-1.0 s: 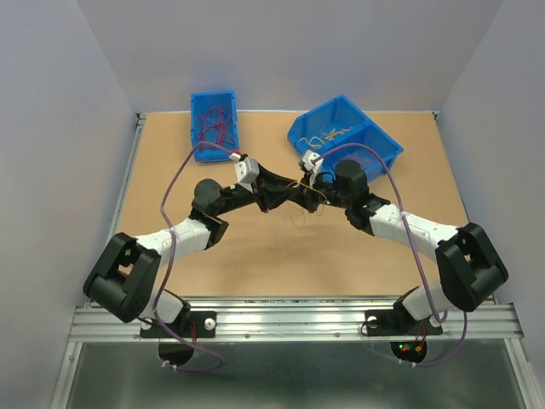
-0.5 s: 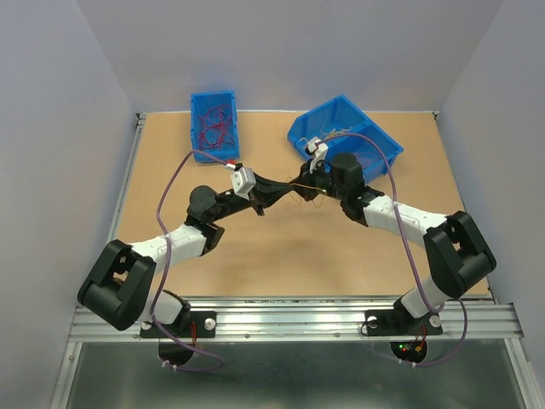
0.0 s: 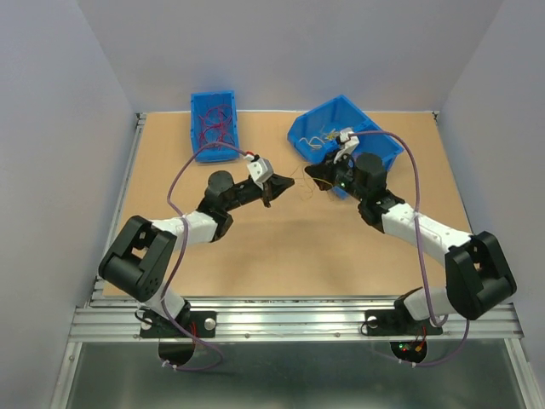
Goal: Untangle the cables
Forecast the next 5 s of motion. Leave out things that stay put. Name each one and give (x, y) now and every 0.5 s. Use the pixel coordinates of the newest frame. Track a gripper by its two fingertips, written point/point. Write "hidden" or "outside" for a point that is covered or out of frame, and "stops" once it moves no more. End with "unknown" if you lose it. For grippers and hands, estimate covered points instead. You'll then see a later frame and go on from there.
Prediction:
thin yellow cable: (309, 181) (309, 185) (308, 190) (308, 187) (310, 180) (312, 178) (313, 164) (300, 149) (295, 151) (293, 157) (290, 163)
robot's left gripper: (293, 180)/(293, 180) (280, 160)/(280, 160) (291, 163)/(291, 163) (294, 171)/(294, 171) (300, 183)/(300, 183) (295, 165)/(295, 165) (302, 171)/(302, 171) (295, 159)/(295, 159) (287, 164)/(287, 164) (280, 163)/(280, 163) (254, 140)/(275, 155)
robot's right gripper: (305, 168)/(305, 168) (312, 170)/(312, 170) (305, 184)/(305, 184) (306, 178)/(306, 178) (303, 168)/(303, 168) (305, 162)/(305, 162) (306, 150)/(306, 150) (295, 126)/(295, 126) (284, 159)/(284, 159) (280, 186)/(280, 186) (284, 157)/(284, 157)

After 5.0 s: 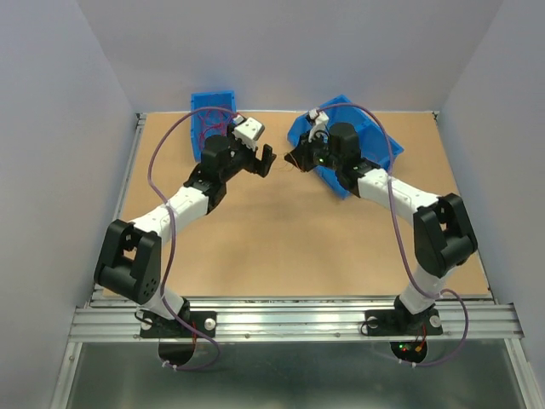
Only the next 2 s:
thin yellow cable: (290, 163) (307, 141) (316, 134) (321, 135) (322, 135)
robot's left gripper: (254, 140)/(275, 155) (236, 131)/(262, 145) (237, 129)/(263, 143) (214, 132)/(244, 140) (182, 174)/(215, 181)
robot's right gripper: (284, 157)/(284, 157) (305, 128)/(305, 128) (321, 118)/(334, 119) (332, 132)/(358, 133) (353, 175)/(380, 176)

